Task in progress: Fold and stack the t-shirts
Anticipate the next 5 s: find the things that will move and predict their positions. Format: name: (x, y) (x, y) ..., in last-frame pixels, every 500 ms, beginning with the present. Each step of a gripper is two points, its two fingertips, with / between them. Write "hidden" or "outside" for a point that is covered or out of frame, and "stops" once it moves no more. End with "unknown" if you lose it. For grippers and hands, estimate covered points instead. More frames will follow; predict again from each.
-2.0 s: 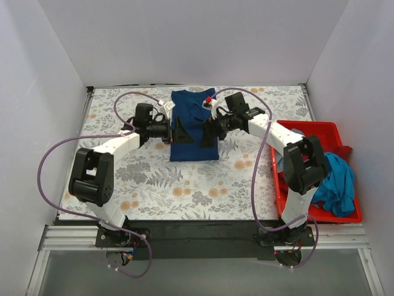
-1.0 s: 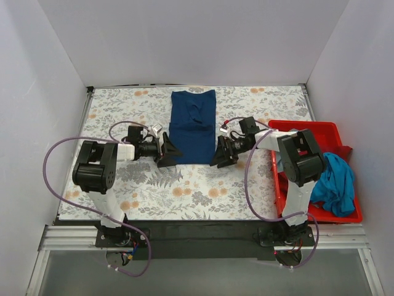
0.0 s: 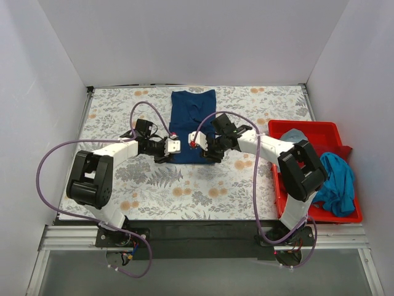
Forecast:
navy blue t-shirt with cartoon print: (192, 127) (192, 127) (192, 127) (192, 127) (193, 116) (192, 154) (192, 175) (191, 174) (189, 169) (188, 173) (188, 186)
robot's left gripper: (175, 154)/(175, 160) (176, 160)/(175, 166) (174, 159)/(174, 165) (172, 159)/(172, 160) (174, 137)/(175, 137) (172, 171)/(172, 172) (170, 180)/(170, 181) (169, 176)/(169, 177) (167, 153)/(167, 154) (167, 157)/(167, 158) (168, 163)/(169, 168)
robot's right gripper: (207, 161)/(208, 153) (211, 165)/(210, 157) (211, 160)/(211, 160) (212, 160)/(212, 160) (216, 136)/(216, 136) (220, 177)/(220, 177) (216, 178)/(216, 178) (212, 174)/(212, 174) (207, 148)/(207, 148) (205, 155)/(205, 155) (210, 180)/(211, 172)

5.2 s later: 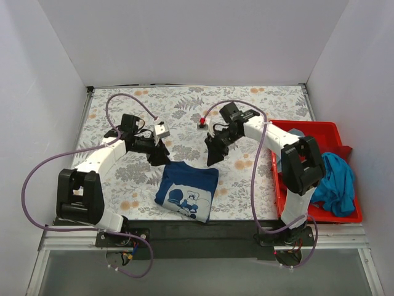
navy blue t-shirt with cartoon print: (188, 191) (188, 191) (188, 191) (188, 190) (188, 189) (189, 188) (189, 187) (189, 187) (191, 184) (194, 177) (198, 168)
robot's left gripper: (170, 155)/(172, 163) (187, 165)/(187, 173) (189, 172)/(189, 177) (191, 173)/(190, 174) (192, 167)/(192, 169) (194, 157)/(194, 158) (188, 149)/(189, 158) (168, 141)/(174, 146) (169, 153)/(176, 154) (175, 154)/(176, 154) (172, 137)/(177, 138)
robot's right gripper: (207, 165)/(208, 161) (199, 157)/(199, 157) (197, 160)/(197, 160) (191, 167)/(191, 167) (190, 172)/(190, 172) (190, 173)/(190, 173) (191, 168)/(192, 167) (204, 150)/(207, 145) (212, 171)/(215, 166) (217, 163)/(217, 163) (219, 145)/(223, 140)

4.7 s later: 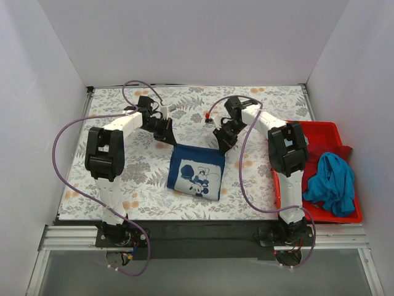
navy blue t-shirt with cartoon print: (197, 171) (198, 167) (198, 165) (197, 165) (195, 166) (195, 166) (195, 166) (195, 166) (196, 164) (193, 158) (186, 149)
robot's left gripper: (176, 145)/(177, 145) (168, 139)/(176, 139) (171, 160)/(179, 158) (173, 174)/(173, 174) (170, 178)/(173, 176) (184, 170)/(191, 171) (180, 184)/(187, 178) (185, 151)/(192, 149) (179, 152)/(187, 148) (186, 141)/(202, 151) (185, 164)/(201, 173)
robot's right gripper: (221, 154)/(221, 154) (220, 144)/(226, 137) (209, 157)/(212, 153) (209, 163)/(213, 160) (208, 162)/(213, 158) (203, 174)/(207, 170) (209, 182)/(216, 185) (198, 147)/(205, 144) (207, 146)/(215, 145) (217, 121)/(230, 115) (229, 127)/(244, 121)

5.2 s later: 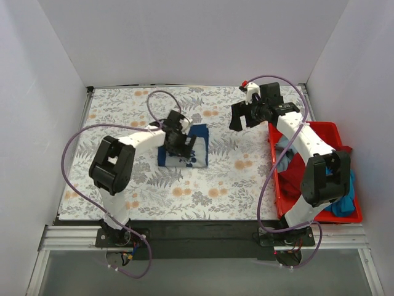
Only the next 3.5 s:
navy blue t-shirt with cartoon print: (184, 146) (132, 121) (116, 109) (116, 109) (116, 109) (115, 107) (114, 103) (114, 103)
robot's left gripper: (173, 152)/(189, 158) (118, 126)/(132, 129) (106, 115)/(120, 120) (98, 109)/(115, 112) (117, 136)/(133, 134) (116, 124)/(132, 122) (118, 121)/(135, 119) (133, 94)/(152, 96)
robot's right gripper: (230, 127)/(245, 120) (231, 129)/(246, 123) (231, 130)/(246, 124) (232, 129)/(247, 123) (232, 129)/(247, 123) (233, 129)/(248, 123) (233, 129)/(248, 123) (241, 127)/(256, 119)

